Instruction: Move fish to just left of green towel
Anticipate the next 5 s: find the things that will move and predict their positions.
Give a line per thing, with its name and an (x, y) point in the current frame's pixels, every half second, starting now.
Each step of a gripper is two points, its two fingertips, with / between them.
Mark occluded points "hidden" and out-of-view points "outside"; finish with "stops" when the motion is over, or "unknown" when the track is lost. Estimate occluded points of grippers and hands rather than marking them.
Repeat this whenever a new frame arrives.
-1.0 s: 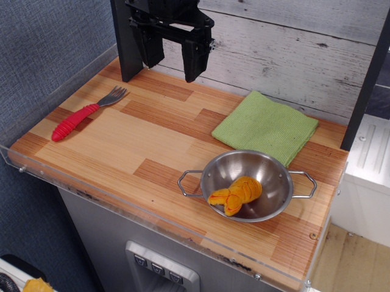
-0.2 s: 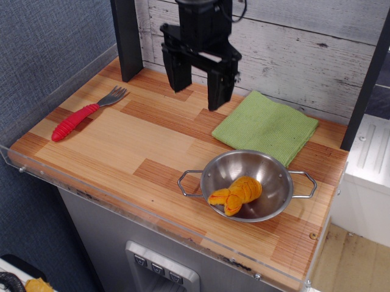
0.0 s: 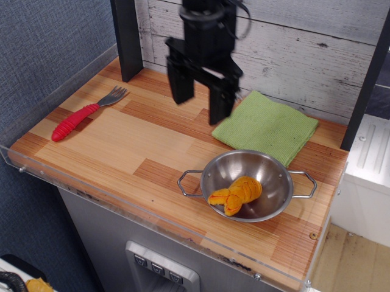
orange plush fish: (238, 194) (238, 194) (238, 194) (238, 194) (236, 193) (225, 170) (187, 78) (173, 80) (160, 82) (168, 105) (168, 105)
black robot gripper: (184, 100)/(218, 122) (204, 138)/(232, 168) (219, 162)/(245, 196) (230, 174)/(254, 208) (233, 184)/(253, 209) (225, 166)/(241, 183) (186, 75)/(204, 85) (171, 77)/(189, 87) (156, 79)/(173, 89) (149, 80)/(178, 96) (157, 74)/(189, 94)

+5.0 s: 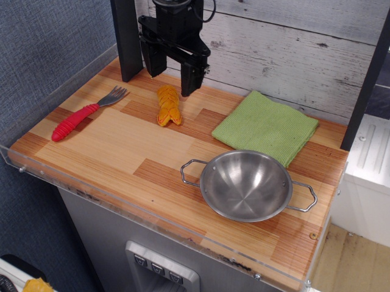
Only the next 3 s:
black robot gripper: (157, 74)/(189, 94) (164, 84)/(198, 101) (159, 83)/(195, 99) (158, 80)/(191, 97) stops

